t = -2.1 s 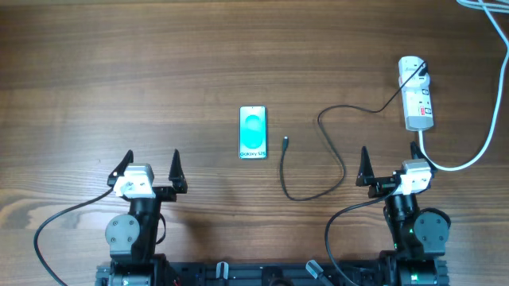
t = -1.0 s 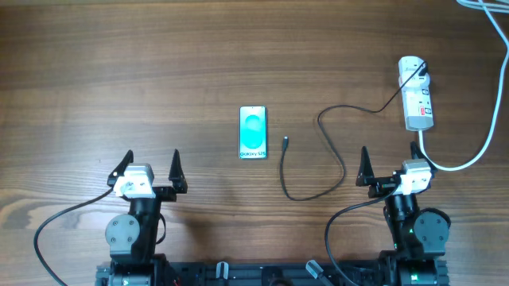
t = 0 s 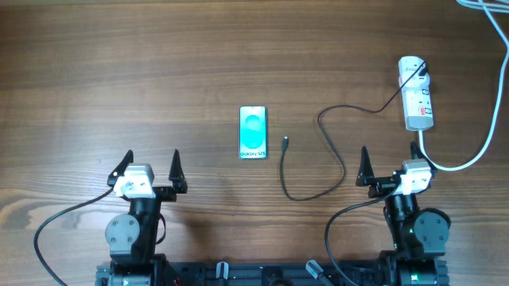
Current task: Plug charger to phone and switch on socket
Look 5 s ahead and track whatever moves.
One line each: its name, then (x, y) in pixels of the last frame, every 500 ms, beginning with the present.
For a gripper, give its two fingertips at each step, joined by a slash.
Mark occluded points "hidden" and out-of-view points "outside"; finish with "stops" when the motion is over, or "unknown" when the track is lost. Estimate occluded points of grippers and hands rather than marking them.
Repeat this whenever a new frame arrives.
robot's left gripper: (133, 151)/(176, 151) (133, 151)/(176, 151) (155, 149)/(194, 156) (173, 146)/(205, 162) (170, 132)/(202, 137) (201, 119)/(226, 113) (210, 128)/(252, 120) (229, 122)/(269, 117) (231, 138)/(270, 134) (230, 118)/(271, 114) (238, 114)/(277, 112)

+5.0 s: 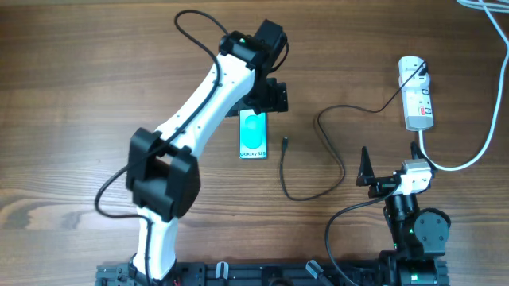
robot's left gripper: (239, 113)/(277, 110) (237, 117)/(273, 115) (232, 120)/(268, 117) (236, 126)/(271, 124) (236, 129)/(271, 127) (236, 130)/(271, 129) (240, 131)/(275, 131) (236, 133)/(271, 133) stops

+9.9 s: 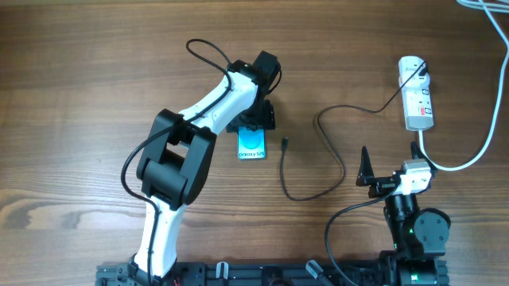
Galaxy phone with turquoise screen: (251, 133) (250, 135) (254, 131) (266, 116) (265, 97) (261, 89) (259, 88) (256, 87) stops
robot's left gripper: (238, 130)/(264, 129) (238, 132)/(262, 131) (242, 129)/(268, 124) (261, 122)/(277, 104) (262, 100)/(266, 74) (259, 98)/(262, 69) (256, 96)/(258, 67) stops
robot's right gripper: (365, 148)/(410, 143) (365, 148)/(410, 143) (365, 148)/(410, 143) (365, 148)/(410, 143) (365, 148)/(410, 143) (364, 147)/(409, 142) (346, 157)/(358, 152) (358, 156)/(374, 149) (346, 125)/(371, 127) (311, 139)/(352, 135) (241, 119)/(291, 107)

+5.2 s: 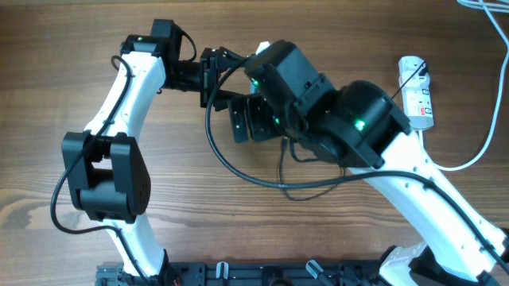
robot's left gripper: (253, 95)/(254, 66) (253, 96)/(254, 66) (253, 96)/(254, 66) (253, 96)/(254, 66) (253, 96)/(254, 66) (253, 96)/(254, 66) (253, 96)/(254, 66) (253, 96)/(254, 66) (251, 95)/(253, 65) (252, 98)/(254, 53) (252, 92)/(254, 59)
robot's right gripper: (233, 111)/(283, 99) (233, 100)/(275, 94) (242, 92)/(267, 90) (249, 88)/(267, 87) (249, 87)/(266, 86) (248, 86)/(265, 86) (246, 88)/(261, 87) (246, 87)/(257, 86) (253, 85)/(255, 85) (259, 76)/(260, 77) (263, 77)/(264, 78)

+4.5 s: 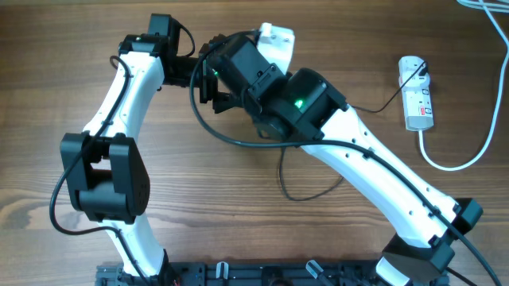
robot's left gripper: (252, 98)/(254, 53) (252, 93)/(254, 58) (252, 85)/(253, 65) (252, 82)/(253, 68) (253, 77)/(253, 73) (253, 76)/(253, 75) (248, 73)/(248, 73) (225, 94)/(225, 94) (191, 100)/(191, 100) stops
robot's right gripper: (258, 77)/(259, 77) (263, 76)/(264, 78) (262, 78)/(262, 80) (256, 78)/(256, 80) (255, 77)/(255, 79) (248, 60)/(257, 94) (288, 49)/(334, 77) (282, 104)/(328, 107) (274, 135)/(307, 137) (269, 154)/(299, 157) (264, 148)/(294, 152)

